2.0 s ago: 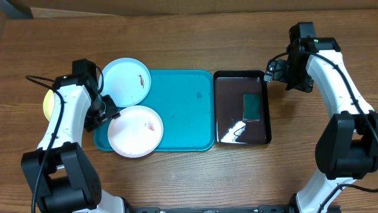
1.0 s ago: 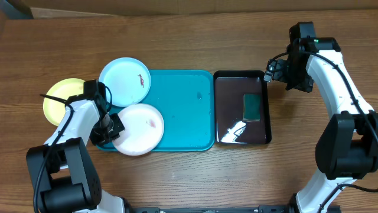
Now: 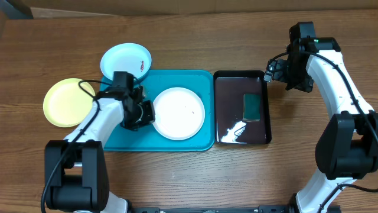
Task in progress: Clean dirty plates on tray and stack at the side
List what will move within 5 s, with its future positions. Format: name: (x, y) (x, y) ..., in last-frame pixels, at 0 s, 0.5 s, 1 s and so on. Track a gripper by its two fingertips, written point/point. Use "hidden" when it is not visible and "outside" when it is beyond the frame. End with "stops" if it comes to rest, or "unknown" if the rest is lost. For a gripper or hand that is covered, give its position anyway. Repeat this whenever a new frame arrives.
robot's right gripper: (268, 80)/(296, 87) (268, 80)/(296, 87) (268, 80)/(296, 87) (268, 80)/(296, 87) (267, 74)/(294, 82) (245, 85)/(269, 94) (235, 98)/(256, 100) (243, 105)/(263, 107) (244, 107)/(260, 109) stops

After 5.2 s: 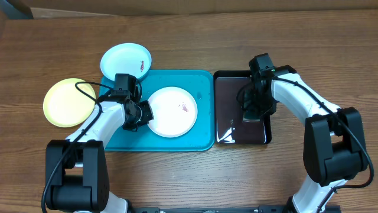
green sponge: (252, 107) (251, 108) (251, 109) (251, 109) (251, 102) (250, 96) hidden hidden hidden (211, 86) (189, 102)
robot's right gripper: (245, 109)/(260, 111) (245, 109)/(259, 110) (244, 109)/(257, 111) (251, 110)/(251, 110) (249, 97)/(249, 97) (254, 84)/(254, 84) (255, 83)/(255, 83) (249, 102)/(249, 102) (247, 104)/(247, 104) (223, 88)/(223, 88) (194, 106)/(194, 106)

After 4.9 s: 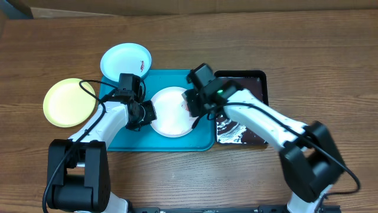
green sponge: (189, 102) (188, 104) (188, 105) (187, 105) (181, 105) (171, 105) (228, 94) (244, 103) (247, 104) stops
robot's right gripper: (196, 105)/(196, 105) (193, 103)/(193, 103) (192, 105)/(193, 104) (191, 105)/(191, 105) (184, 109)/(185, 109) (176, 112)/(176, 112) (234, 91)/(234, 91) (244, 104)/(249, 103) (249, 79)/(276, 83) (294, 75)/(321, 88) (298, 75)/(324, 89)

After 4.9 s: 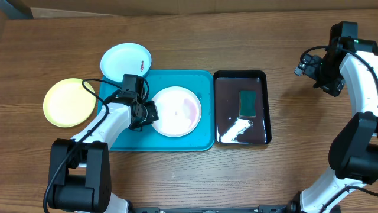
pale pink plate: (176, 112) (174, 107) (171, 83) (190, 76) (220, 86) (238, 93) (242, 92) (247, 93) (247, 86) (247, 80) (221, 73)
robot's left gripper: (151, 118)/(151, 118) (148, 110)/(148, 110) (141, 83)/(141, 83) (166, 73)/(166, 73) (194, 80)/(194, 80) (219, 87)/(219, 88) (223, 87)/(223, 87) (220, 89)/(220, 89) (219, 78)/(220, 78) (220, 70)/(220, 70) (203, 68)/(203, 68)

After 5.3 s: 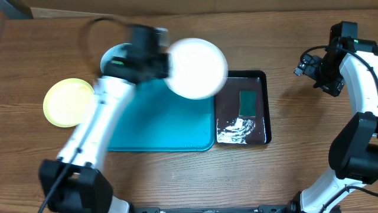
pale pink plate: (196, 69) (70, 69) (59, 93) (64, 98) (68, 102) stops
light blue plate: (126, 63) (126, 63) (126, 63) (126, 63) (126, 63) (126, 63) (128, 66) (139, 81) (151, 97) (152, 98) (154, 99)
robot's left gripper: (159, 65)/(159, 65) (46, 93)/(46, 93) (42, 116)/(42, 116) (41, 125)/(50, 108) (75, 86)/(82, 75) (108, 80)/(113, 74) (114, 84)/(114, 83) (124, 88)/(124, 88) (129, 107)/(129, 107) (131, 101)/(137, 99) (121, 74)/(131, 73)

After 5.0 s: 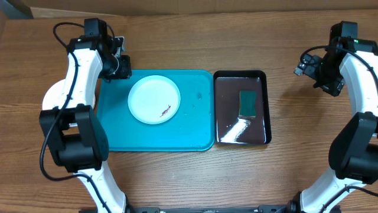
light blue plate: (154, 99) (154, 99) (154, 99) (157, 102) (162, 107) (167, 104) (169, 99) (166, 99) stops
robot's left gripper: (121, 74)/(131, 73) (134, 83)/(141, 83) (135, 84)/(141, 84) (136, 90)/(139, 90) (139, 103)/(141, 103) (143, 103)/(146, 103) (145, 103)/(145, 103) (140, 104)/(141, 103) (135, 100)/(140, 99) (128, 102)/(146, 99) (137, 109)/(146, 107)

